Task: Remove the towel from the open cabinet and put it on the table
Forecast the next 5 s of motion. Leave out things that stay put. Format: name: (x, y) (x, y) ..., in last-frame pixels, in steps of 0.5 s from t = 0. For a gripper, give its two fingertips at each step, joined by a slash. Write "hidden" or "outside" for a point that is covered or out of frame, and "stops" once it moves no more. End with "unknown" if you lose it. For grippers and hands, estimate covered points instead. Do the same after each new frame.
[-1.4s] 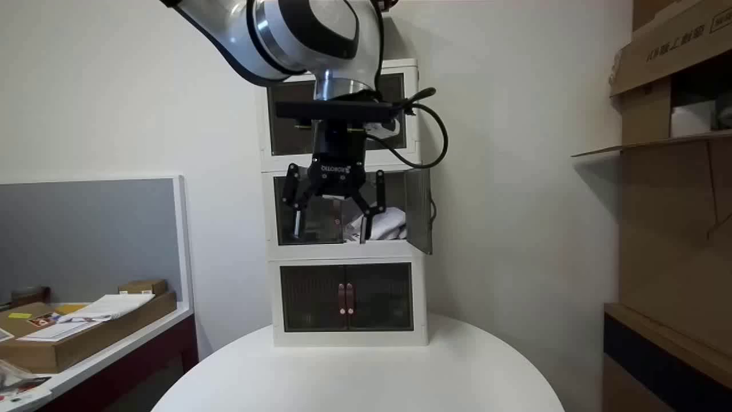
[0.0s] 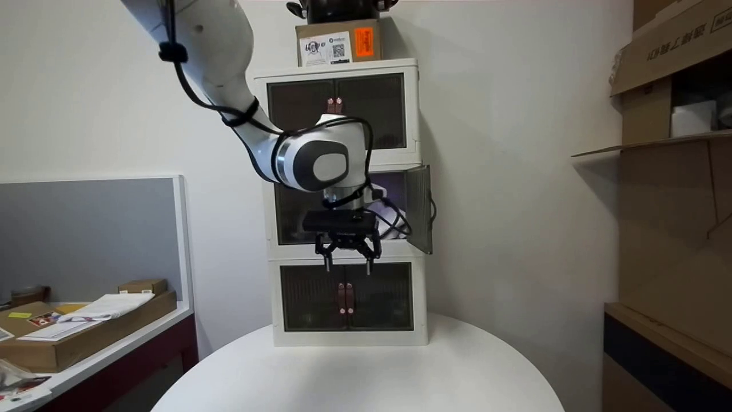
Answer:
white towel with red stripes: (377, 225) (377, 225) (377, 225) (377, 225) (377, 225) (377, 225) (377, 224) (374, 221) (371, 215) (367, 209) (357, 200)
gripper: (369, 273)/(333, 271) (369, 247)/(338, 247) (383, 234)/(354, 232) (387, 232)/(361, 228) (389, 234)/(371, 231) (382, 232)/(378, 231) (370, 223)/(368, 223) (377, 217)/(375, 217) (374, 210)/(372, 211) (358, 181)/(355, 181) (353, 138)/(350, 139)

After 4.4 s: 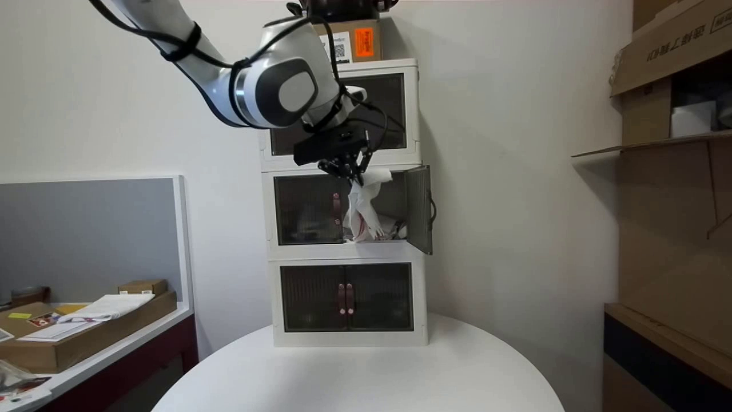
white towel with red stripes: (369, 211) (359, 202) (362, 210) (374, 267) (374, 335) (373, 365) (369, 379) (364, 392) stops
gripper: (361, 187)/(358, 188) (353, 147)/(350, 148) (362, 129)/(359, 131) (379, 197)/(376, 198) (375, 263)/(372, 263) (375, 305)/(372, 304) (361, 330)/(359, 329) (361, 363)/(359, 362) outside (388, 402)/(359, 386) (364, 329)/(328, 316)

